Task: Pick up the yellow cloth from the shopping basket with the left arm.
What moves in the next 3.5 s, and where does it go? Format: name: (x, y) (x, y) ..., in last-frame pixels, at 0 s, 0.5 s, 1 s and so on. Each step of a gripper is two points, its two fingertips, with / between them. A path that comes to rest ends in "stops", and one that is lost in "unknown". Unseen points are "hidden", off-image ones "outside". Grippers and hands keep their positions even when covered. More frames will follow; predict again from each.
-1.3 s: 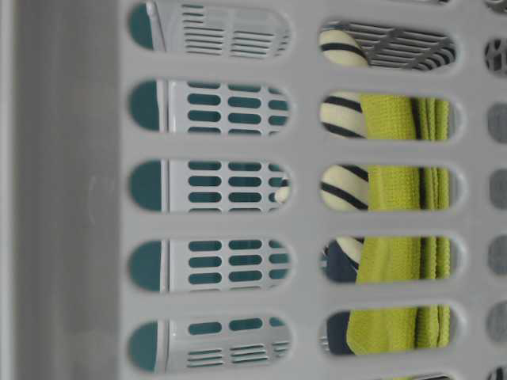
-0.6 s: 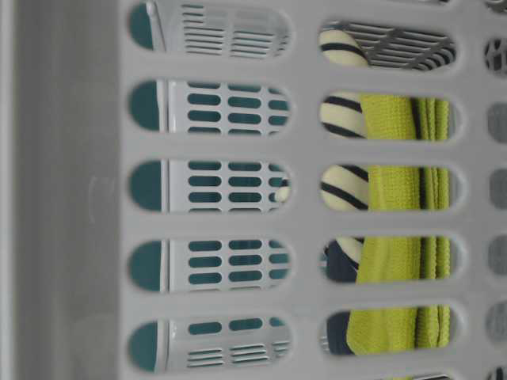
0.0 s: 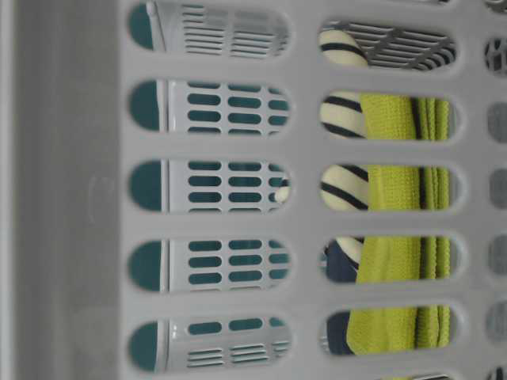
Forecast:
yellow cloth: (402, 231) (402, 231) (407, 233) (365, 228) (331, 225) hidden hidden hidden
black robot gripper: outside (246, 226)/(222, 230) (449, 226)/(412, 222) (378, 229)/(354, 216) (318, 231)/(305, 212) outside outside outside

